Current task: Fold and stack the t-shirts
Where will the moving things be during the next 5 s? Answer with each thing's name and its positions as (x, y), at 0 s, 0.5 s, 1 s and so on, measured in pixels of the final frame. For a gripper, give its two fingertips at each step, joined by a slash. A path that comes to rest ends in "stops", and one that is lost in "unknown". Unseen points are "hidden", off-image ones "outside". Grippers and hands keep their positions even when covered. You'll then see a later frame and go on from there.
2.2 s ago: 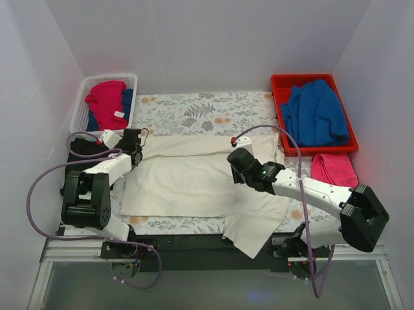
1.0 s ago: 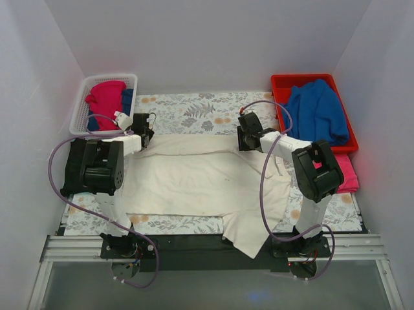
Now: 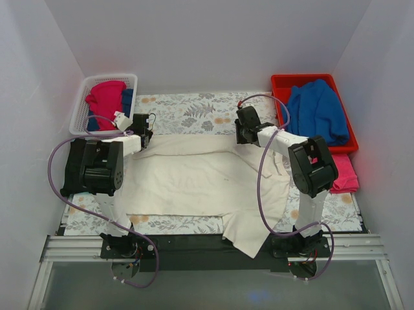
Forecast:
robot's left gripper: (141, 141)/(145, 135) (141, 141)/(145, 135) (141, 141)/(145, 136) (141, 141)/(145, 136) (141, 141)/(145, 136) (141, 141)/(145, 136) (141, 143)/(145, 137) (138, 152)/(142, 146) (137, 147)/(141, 142) (138, 141)/(142, 135) (138, 140)/(142, 135)
robot's right gripper: (240, 139)/(245, 139) (242, 144)/(246, 144) (244, 144)/(244, 144) (245, 144)/(245, 144) (230, 172)/(230, 172) (235, 168)/(241, 167) (262, 147)/(268, 147) (266, 144)/(272, 144) (266, 141)/(272, 141) (266, 136)/(270, 137) (270, 128)/(273, 129)

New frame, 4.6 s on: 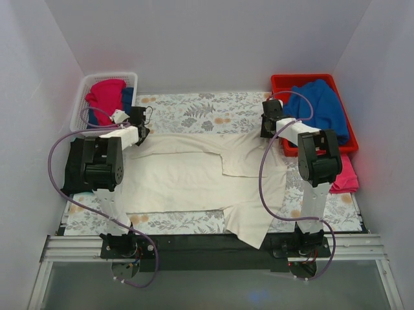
cream t-shirt: (210, 178) (211, 174) (211, 174) (211, 174) (211, 174) (211, 174) (211, 174) (211, 174) (211, 172) (212, 161) (211, 158)
robot's left gripper: (138, 140)/(142, 135) (138, 141)/(142, 136) (139, 141)/(144, 136) (147, 139)/(152, 135) (154, 134)/(160, 131) (141, 132)/(147, 127) (142, 132)/(148, 128) (145, 133)/(151, 129) (155, 141)/(161, 137) (157, 128)/(163, 125) (156, 124)/(163, 121)
robot's right gripper: (266, 136)/(271, 136) (270, 128)/(274, 128) (273, 117)/(278, 118) (253, 138)/(258, 137) (249, 148)/(254, 148) (249, 151)/(253, 151) (249, 152)/(254, 152) (249, 152)/(254, 152) (250, 152)/(254, 152) (248, 144)/(252, 144) (251, 140)/(256, 140)

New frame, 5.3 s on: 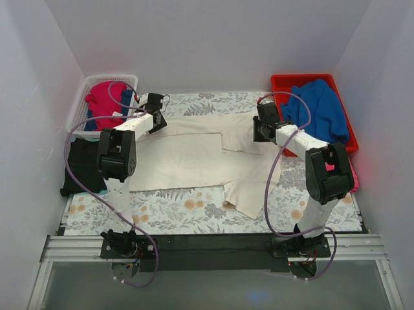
robot's left gripper: (154, 130)/(160, 127) (153, 133)/(159, 129) (151, 132)/(157, 129) (148, 134)/(155, 130) (143, 153)/(150, 148) (127, 180)/(132, 173) (128, 193)/(132, 187) (129, 196)/(132, 190) (128, 192)/(132, 185) (130, 192)/(133, 187) (132, 190)/(133, 188)
robot's right gripper: (256, 138)/(261, 138) (256, 147)/(261, 147) (267, 153)/(271, 154) (268, 155)/(273, 155) (268, 166)/(273, 166) (266, 177)/(271, 177) (264, 182)/(268, 182) stops

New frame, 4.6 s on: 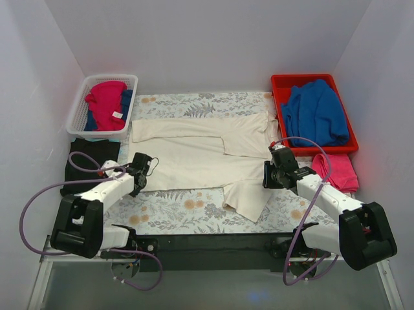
robot's left gripper: (131, 190)/(132, 189) (131, 185)/(132, 184) (133, 174)/(134, 172) (136, 174)/(137, 173) stops
robot's right gripper: (264, 184)/(268, 184) (263, 184)/(268, 184) (250, 202)/(256, 202) (249, 214)/(256, 213) (252, 216)/(259, 215) (246, 217)/(253, 216) (244, 217)/(251, 215) (247, 217)/(254, 216) (248, 219)/(254, 218) (248, 218)/(248, 218) (249, 219)/(253, 218)

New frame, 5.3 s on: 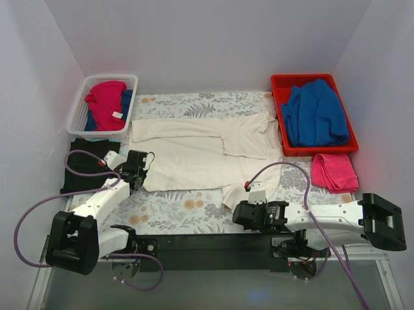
cream t-shirt: (209, 158) (209, 158) (209, 158) (209, 159) (208, 161) (207, 161) (207, 159) (205, 156) (204, 151) (203, 149) (203, 147)
robot's left gripper: (137, 177)/(138, 175) (137, 177)/(138, 176) (137, 175)/(138, 174) (131, 178)/(132, 176) (122, 183)/(123, 181) (120, 183)/(121, 181) (124, 173)/(125, 171) (125, 171)/(126, 169) (128, 158)/(129, 156) (123, 152)/(123, 150) (128, 144)/(130, 142)
robot's right gripper: (246, 220)/(256, 219) (244, 217)/(244, 217) (253, 219)/(253, 219) (266, 211)/(266, 211) (269, 209)/(269, 209) (266, 193)/(266, 193) (266, 179)/(266, 179) (266, 159)/(266, 159) (276, 147)/(276, 147) (270, 138)/(270, 138) (266, 135)/(266, 135)

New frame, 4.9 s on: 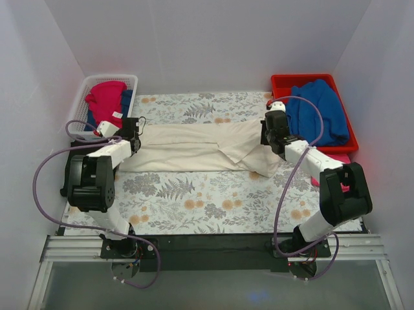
robot's left gripper: (126, 146)/(127, 144) (129, 132)/(133, 127) (139, 150)/(143, 145) (138, 161)/(142, 157) (137, 163)/(141, 158) (137, 164)/(141, 159) (136, 163)/(139, 159) (128, 171)/(131, 167) (126, 174)/(128, 169) (127, 162)/(129, 158) (129, 163)/(131, 159)
robot's right gripper: (266, 136)/(266, 136) (268, 120)/(271, 120) (268, 150)/(271, 150) (269, 167)/(272, 167) (268, 170)/(268, 170) (264, 172)/(267, 172) (271, 174)/(271, 174) (279, 173)/(279, 173) (278, 168)/(281, 168) (255, 161)/(258, 161) (242, 167)/(245, 166)

